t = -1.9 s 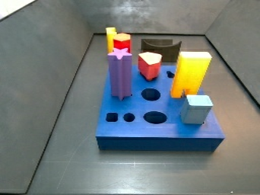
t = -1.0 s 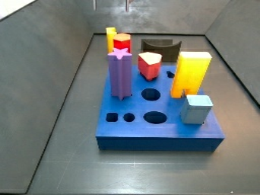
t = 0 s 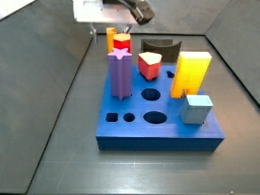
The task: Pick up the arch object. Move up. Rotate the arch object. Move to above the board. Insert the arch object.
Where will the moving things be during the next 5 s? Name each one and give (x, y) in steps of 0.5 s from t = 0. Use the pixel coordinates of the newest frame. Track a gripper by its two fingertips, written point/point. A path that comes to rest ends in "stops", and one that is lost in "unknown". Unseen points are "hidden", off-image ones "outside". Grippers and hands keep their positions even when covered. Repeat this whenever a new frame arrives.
yellow arch block: (113, 44) (114, 44) (114, 43) (114, 35) (111, 23) (107, 11) (105, 6) (104, 7) (104, 16) (105, 29) (106, 39)
gripper: (123, 45)/(99, 44) (118, 43)/(107, 43) (118, 43)/(107, 43) (118, 36)/(107, 37) (116, 22)/(104, 22) outside outside outside (109, 10)/(97, 10) (111, 28)/(99, 28) (112, 42)/(101, 42)

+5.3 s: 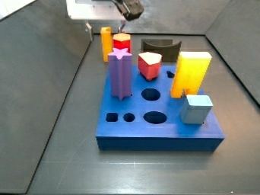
yellow arch block: (107, 44) (107, 44) (107, 44) (107, 44) (107, 44) (107, 44) (107, 44) (107, 44) (107, 41) (109, 28) (110, 14)
gripper: (119, 42)/(95, 42) (119, 25)/(92, 25) (117, 24)/(92, 21) (115, 25)/(95, 20) (111, 26)/(98, 19) (107, 27)/(102, 18) (103, 28)/(105, 18) (104, 41)/(106, 31) (106, 46)/(106, 41) (108, 31)/(107, 27) (109, 10)/(108, 6)

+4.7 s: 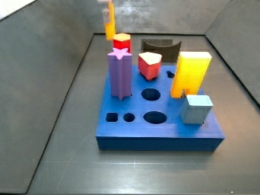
yellow arch block: (109, 20) (111, 10) hidden hidden hidden hidden hidden (137, 2) (144, 4) (156, 8) (167, 16)
gripper: (108, 23)/(107, 19) outside outside outside outside outside outside outside outside outside (184, 1)/(162, 1)

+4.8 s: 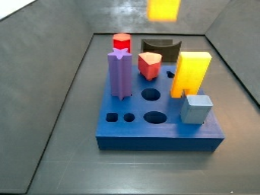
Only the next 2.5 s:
yellow arch block: (163, 10) (172, 24) (180, 39) (187, 52) (186, 54) (184, 56)
gripper: outside (187, 28)/(167, 28) (192, 45)/(175, 45) (196, 54)/(180, 54) (196, 55)/(180, 55) (192, 58)/(177, 58)

